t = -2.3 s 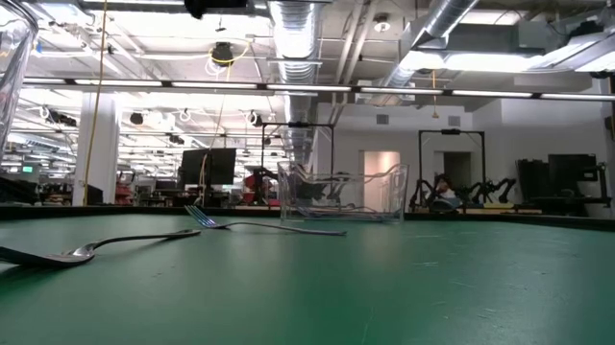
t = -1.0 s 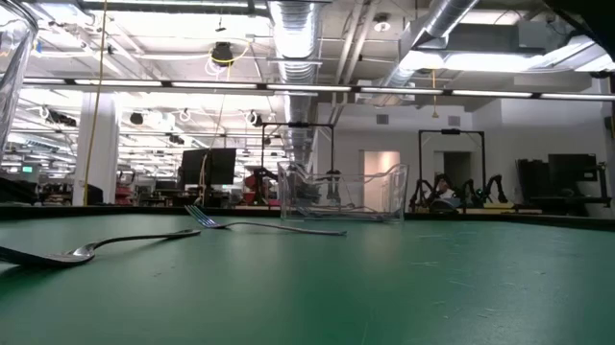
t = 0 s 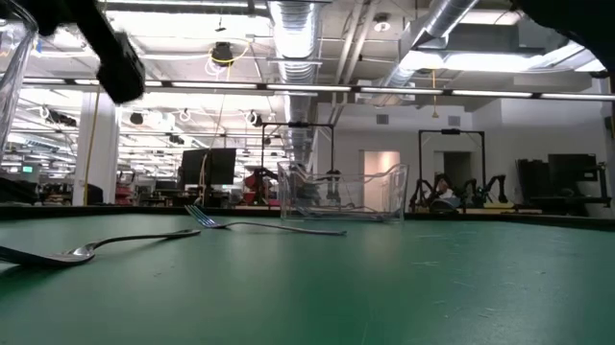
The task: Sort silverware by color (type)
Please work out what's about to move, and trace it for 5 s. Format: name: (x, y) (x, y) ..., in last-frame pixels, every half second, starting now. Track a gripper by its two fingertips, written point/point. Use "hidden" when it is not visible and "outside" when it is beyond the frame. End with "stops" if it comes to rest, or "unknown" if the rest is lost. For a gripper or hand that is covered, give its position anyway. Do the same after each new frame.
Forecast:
clear bin with peach utensil: (10, 86) (21, 119) (36, 132) stops
robot's left gripper: outside outside outside outside outside outside outside (131, 14)/outside stops
robot's right gripper: outside outside outside outside outside outside outside (270, 102)/(281, 110) (237, 166)/(253, 173) (229, 194)/(246, 199) (238, 233)/(255, 234)

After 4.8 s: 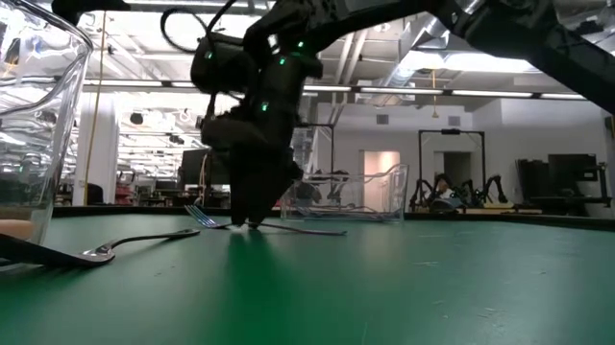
iridescent fork: (258, 225) (260, 225) (266, 223) (256, 144) (262, 87) (296, 42) (321, 56) (333, 111) (343, 158) (345, 171) (347, 184)
robot's left gripper: (132, 10)/outside (132, 11)/outside (132, 11)/outside (132, 11)/outside (132, 12)/outside (132, 14)/outside (125, 22)/(132, 11) (119, 24)/(128, 15) (116, 25)/(126, 17) stops
robot's right gripper: (234, 228)/(251, 230) (257, 238)/(265, 238) (265, 237)/(266, 237) (244, 162)/(244, 163) (248, 74)/(249, 74) (275, 31)/(276, 31) (325, 38)/(325, 39) (320, 98)/(320, 99) (329, 139)/(329, 139) (337, 159)/(337, 159) (330, 179)/(330, 179)

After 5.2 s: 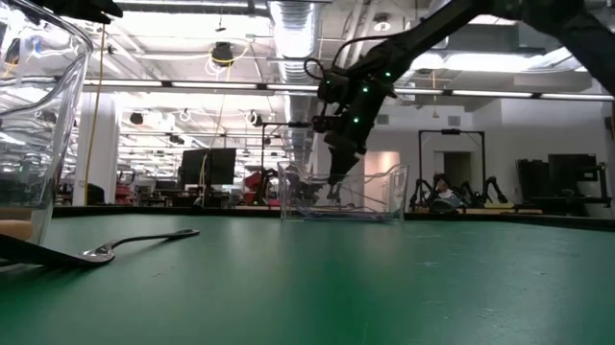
iridescent fork: (348, 190) (346, 199) (344, 209) stops
black metal fork: (88, 250) (88, 250) (88, 250) (88, 250) (88, 250) (88, 250) (88, 250) (88, 250) (88, 250) (105, 250) (238, 248)
robot's left gripper: (113, 25)/(124, 19) (113, 25)/(124, 19) (113, 25)/(124, 19) (113, 25)/(124, 20) (117, 26)/(126, 20) (148, 13)/outside (197, 21)/(164, 11) (221, 127)/(178, 134) (189, 213)/(151, 224) (172, 220)/(156, 225) (268, 225)/(268, 225)
robot's right gripper: (327, 184)/(327, 184) (327, 204)/(327, 204) (330, 206)/(330, 206) (329, 207)/(330, 206) (308, 149)/(311, 151) (304, 8)/(305, 19) outside outside outside stops

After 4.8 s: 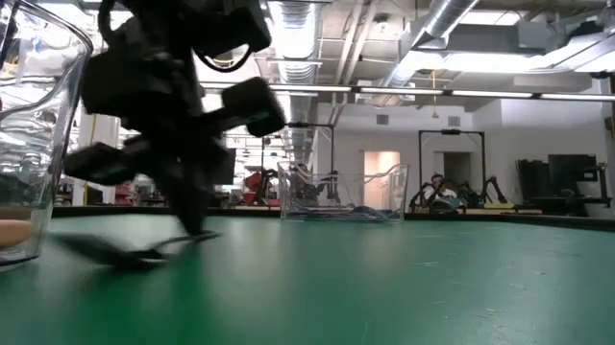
black metal fork: (130, 250) (401, 244) (402, 244) (402, 244) (403, 244) (403, 244) (403, 244) (406, 244) (421, 238) (426, 237) (373, 199)
robot's left gripper: (194, 233)/(193, 233) (364, 147)/(364, 147) (324, 60)/(324, 60) outside outside outside outside outside outside stops
robot's right gripper: outside outside outside outside (408, 65)/(414, 76) (383, 165)/(395, 170) (356, 207)/(395, 218) (353, 253)/(396, 257) (405, 256)/(419, 253) (405, 249)/(407, 248) (363, 206)/(364, 206)

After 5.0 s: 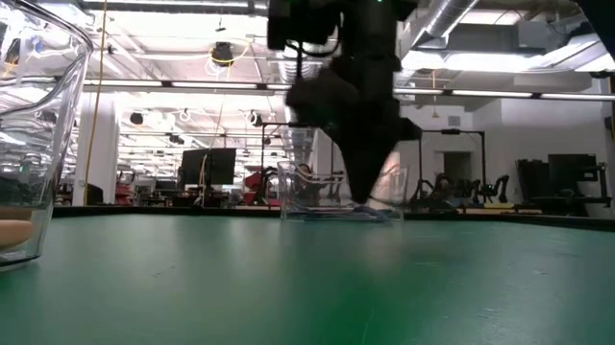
black metal fork: (373, 199) (338, 129) (380, 80) (429, 50) (490, 52) (551, 54) (588, 55) hidden hidden hidden hidden
robot's left gripper: outside outside outside outside outside (196, 7)/(196, 7) (198, 6)/(198, 6) (198, 11)/(198, 11) (198, 12)/(198, 12) (198, 13)/(198, 13) (201, 18)/(201, 18)
robot's right gripper: (363, 206)/(364, 206) (327, 135)/(327, 135) (357, 76)/(357, 76) (421, 51)/(421, 51) (496, 53)/(496, 54) (558, 53)/(557, 53) outside outside outside outside outside

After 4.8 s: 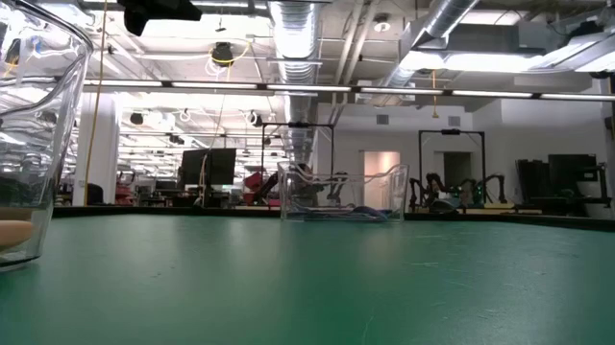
robot's left gripper: (199, 15)/(199, 15) (203, 21)/(203, 21) (203, 21)/(203, 21) (203, 21)/(203, 21) (203, 20)/(203, 20) (203, 20)/(203, 20) (204, 19)/(204, 19) outside outside outside (168, 14)/(168, 14)

